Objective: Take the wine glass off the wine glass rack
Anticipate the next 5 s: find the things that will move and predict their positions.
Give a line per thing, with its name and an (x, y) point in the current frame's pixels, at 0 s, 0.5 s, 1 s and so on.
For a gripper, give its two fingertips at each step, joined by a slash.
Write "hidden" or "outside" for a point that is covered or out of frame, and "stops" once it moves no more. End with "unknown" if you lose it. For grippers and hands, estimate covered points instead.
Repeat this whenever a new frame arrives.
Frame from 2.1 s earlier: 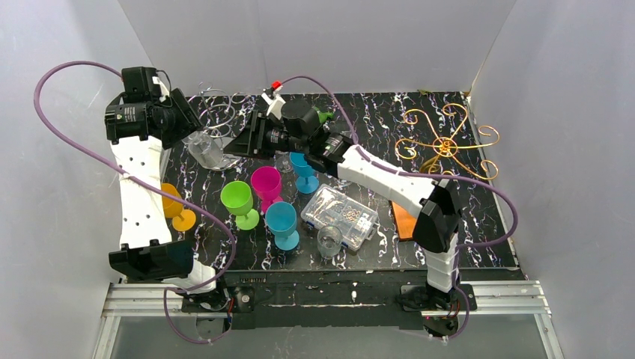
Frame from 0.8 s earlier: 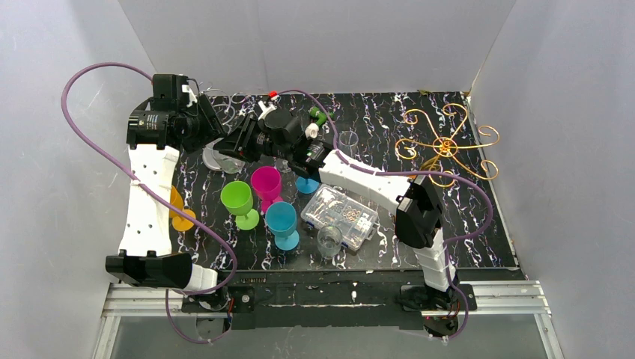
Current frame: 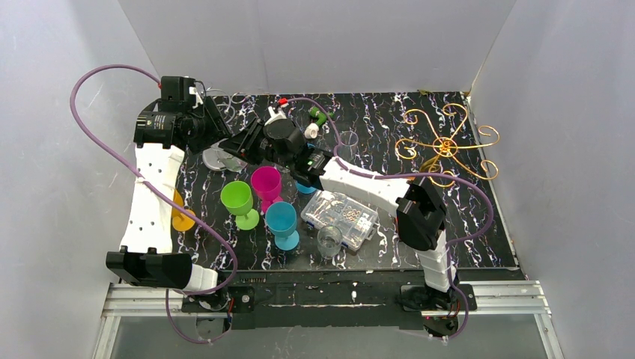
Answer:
clear wine glass: (230, 157) (230, 156) (231, 155) (241, 147) (256, 123) (279, 87) (296, 73) (310, 62) (312, 61) (311, 55) (311, 55)
robot's left gripper: (213, 144)/(229, 135) (214, 143)/(231, 133) (214, 142)/(231, 133) (207, 134)/(237, 118) (206, 109)/(229, 88) (232, 84)/(234, 65) (261, 74)/(259, 63) (281, 64)/(276, 55) (298, 65)/(291, 58) stops
robot's right gripper: (222, 143)/(226, 146) (224, 140)/(226, 142) (226, 141)/(226, 141) (238, 141)/(238, 141) (254, 121)/(254, 122) (292, 79)/(292, 79) (322, 63)/(321, 63) (337, 60)/(337, 60) (337, 58)/(336, 59) stops

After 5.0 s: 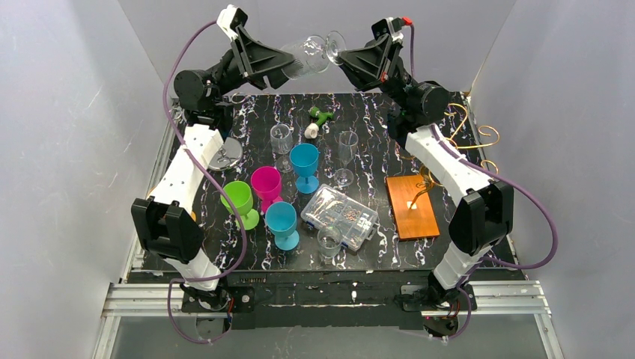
clear wine glass: (311, 56) (311, 54) (311, 52) (312, 49) (313, 47) (312, 47) (307, 51) (304, 57) (303, 74) (288, 97) (250, 131)
robot's left gripper: (303, 64)/(295, 56) (298, 60)/(292, 55) (294, 55)/(287, 52) (291, 53)/(285, 51) (290, 49)/(288, 49) (290, 49)/(288, 49) (286, 50)/(285, 49) (284, 52)/(283, 51) (287, 63)/(286, 62) (283, 93)/(284, 92) (246, 130)/(247, 129)
robot's right gripper: (338, 53)/(337, 53) (340, 53)/(339, 53) (342, 49)/(341, 49) (345, 46)/(344, 47) (347, 45)/(346, 45) (346, 42)/(341, 44) (339, 40)/(328, 51) (336, 45)/(328, 64) (338, 58)/(342, 73) (351, 69)/(367, 78) (353, 81)/(372, 87)

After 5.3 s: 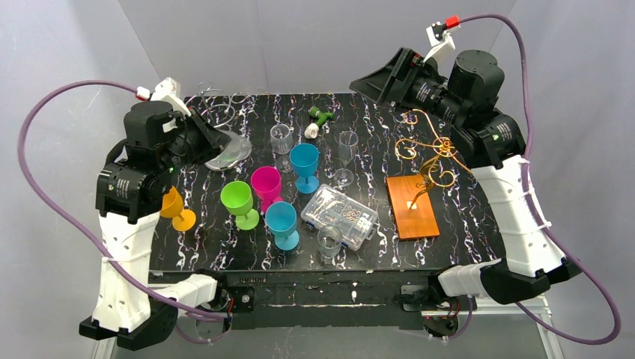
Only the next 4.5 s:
clear wine glass: (230, 149) (219, 170) (209, 191) (206, 204) stops
robot's left gripper: (227, 137)/(229, 136) (197, 158)/(199, 157) (206, 182)/(208, 181) (210, 191)/(212, 190) (211, 196)/(212, 195) (211, 198)/(213, 197) (203, 191)/(213, 185) (192, 179)/(222, 163) (244, 146)/(279, 144) (252, 142)/(287, 142)
robot's right gripper: (352, 83)/(372, 89) (351, 92)/(371, 97) (350, 97)/(370, 101) (350, 98)/(370, 102) (350, 99)/(370, 103) (351, 101)/(371, 105) (351, 101)/(371, 106) (351, 101)/(371, 105) (353, 96)/(375, 101) (356, 95)/(380, 101)

